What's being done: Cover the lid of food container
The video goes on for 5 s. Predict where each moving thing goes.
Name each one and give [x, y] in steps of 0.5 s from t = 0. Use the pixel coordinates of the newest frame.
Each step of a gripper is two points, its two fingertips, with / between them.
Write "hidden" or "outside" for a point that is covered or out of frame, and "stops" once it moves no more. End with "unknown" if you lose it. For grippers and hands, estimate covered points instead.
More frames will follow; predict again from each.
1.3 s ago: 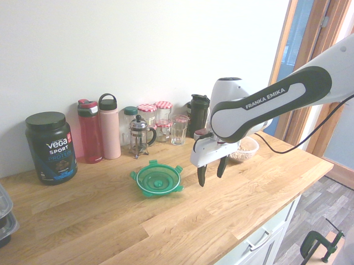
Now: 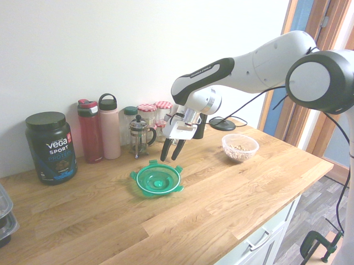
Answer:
green plastic lid: [158, 179] [158, 179] [158, 179] [158, 180] [156, 182] [154, 184] [160, 177] [183, 145] [204, 136] [221, 122] [241, 110]
robot gripper: [162, 161]/[173, 160] [158, 162]/[169, 164] [156, 167]/[167, 169] [156, 171]/[166, 173] [158, 176]/[166, 176] [161, 179]/[165, 179] [168, 170]/[171, 169] [190, 136]/[193, 134] [208, 126]/[211, 123] [221, 116]/[223, 113] [238, 106]/[239, 103]

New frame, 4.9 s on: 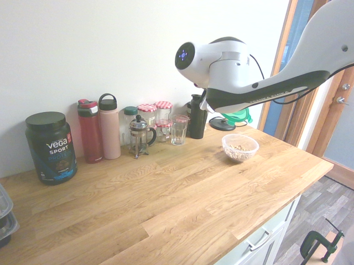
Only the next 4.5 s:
green plastic lid: [234, 111] [253, 111] [249, 118] [245, 125] [248, 132] [249, 133] [247, 134] [243, 136] [241, 141] [240, 143]
robot gripper: [231, 109]/[232, 105] [249, 105]/[250, 102] [245, 111]/[246, 108] [240, 118]/[241, 115] [242, 124]/[243, 120] [243, 125]/[244, 122] [241, 126]/[242, 122] [237, 136]/[239, 124] [233, 144]/[240, 128] [226, 149]/[236, 133]

